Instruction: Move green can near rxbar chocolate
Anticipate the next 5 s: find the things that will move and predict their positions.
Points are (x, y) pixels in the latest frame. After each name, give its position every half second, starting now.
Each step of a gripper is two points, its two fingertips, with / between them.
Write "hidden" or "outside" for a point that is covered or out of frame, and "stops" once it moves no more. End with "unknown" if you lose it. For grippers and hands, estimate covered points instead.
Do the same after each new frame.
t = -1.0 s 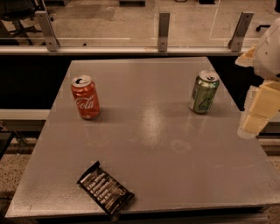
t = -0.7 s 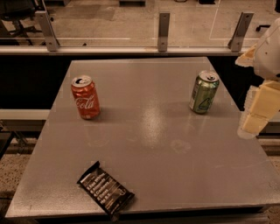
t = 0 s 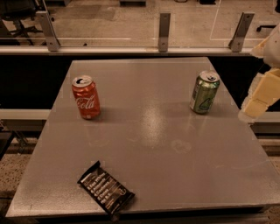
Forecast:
green soda can: (204, 92) (204, 92) (204, 92) (204, 92) (204, 92) (204, 92) (204, 92) (201, 91) (195, 88) (177, 90) (164, 95)
robot gripper with yellow fingers: (245, 119)/(245, 105) (239, 108)/(240, 95) (225, 102)/(227, 91) (215, 102)/(217, 89) (209, 100)/(211, 88) (206, 98)/(208, 87) (203, 96)/(204, 87) (198, 94)/(201, 85) (192, 92)/(195, 83) (176, 94)/(177, 84) (163, 100)/(163, 89)

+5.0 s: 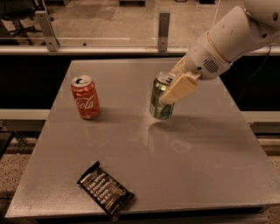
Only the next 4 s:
green soda can: (164, 95) (159, 102) (155, 105) (145, 121) (137, 133) (131, 140) (127, 146) (126, 148) (125, 148)
robot gripper with yellow fingers: (163, 100)/(163, 89) (159, 106)/(158, 95) (156, 110)/(154, 98) (147, 127)/(143, 113) (140, 139)/(135, 125) (134, 148)/(128, 132) (130, 154)/(125, 137) (130, 156)/(123, 139) (129, 158)/(122, 138)

